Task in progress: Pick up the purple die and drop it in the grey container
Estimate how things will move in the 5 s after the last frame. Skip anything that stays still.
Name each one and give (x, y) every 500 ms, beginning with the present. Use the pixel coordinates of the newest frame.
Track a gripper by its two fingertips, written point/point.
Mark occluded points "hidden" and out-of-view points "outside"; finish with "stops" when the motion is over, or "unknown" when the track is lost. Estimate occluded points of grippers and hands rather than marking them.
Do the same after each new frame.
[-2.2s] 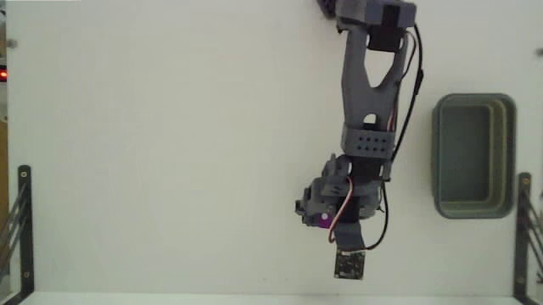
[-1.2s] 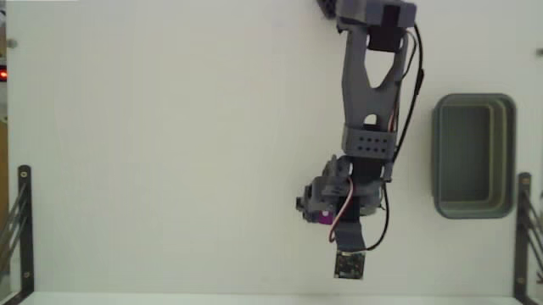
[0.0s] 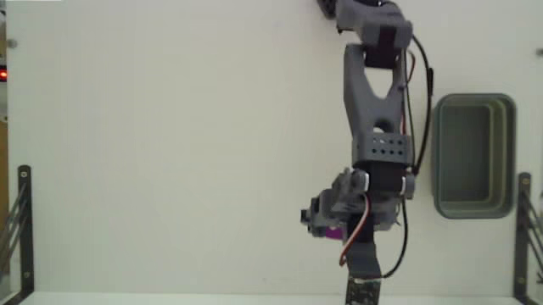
purple die: (338, 223) (338, 223) (341, 223) (353, 221) (388, 213) (426, 201) (455, 184) (472, 170) (478, 167) stops
gripper: (347, 231)/(349, 200) (348, 231)/(350, 200) (349, 231)/(351, 200) (362, 228)/(362, 197) (397, 220)/(392, 190) (436, 206)/(426, 176) (468, 185)/(453, 157) (488, 167)/(469, 141) (494, 164)/(474, 139) (494, 164)/(474, 139) (494, 164)/(468, 130)

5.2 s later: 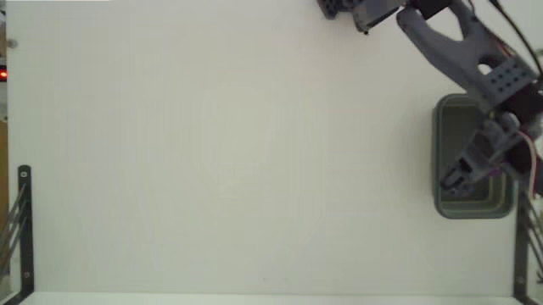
purple die: (483, 165) (468, 176) (456, 185) stops
gripper: (498, 162)/(449, 99) (498, 162)/(449, 98) (498, 162)/(449, 98) (498, 162)/(449, 98) (497, 161)/(447, 97) (481, 162)/(436, 96) (449, 159)/(414, 89) (414, 148)/(392, 76) (384, 135)/(375, 63) (368, 125)/(367, 55) (368, 123)/(367, 54)

